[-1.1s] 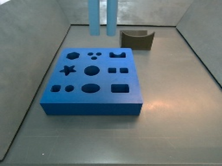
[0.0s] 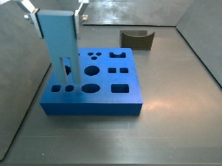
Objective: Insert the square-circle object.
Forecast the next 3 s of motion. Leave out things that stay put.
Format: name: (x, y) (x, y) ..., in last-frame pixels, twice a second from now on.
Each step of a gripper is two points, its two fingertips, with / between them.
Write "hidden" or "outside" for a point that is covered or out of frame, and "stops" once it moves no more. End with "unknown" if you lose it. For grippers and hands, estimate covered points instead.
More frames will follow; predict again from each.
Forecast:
light blue square-circle peg: (62, 46) (54, 54) (54, 58) (58, 69) (57, 72) (55, 76) (53, 79)
robot gripper: (41, 38)/(78, 38) (33, 45)/(69, 46) (34, 50)/(70, 51) (40, 60)/(73, 61) (40, 64)/(72, 65) (38, 67)/(70, 68) (36, 71)/(67, 71)

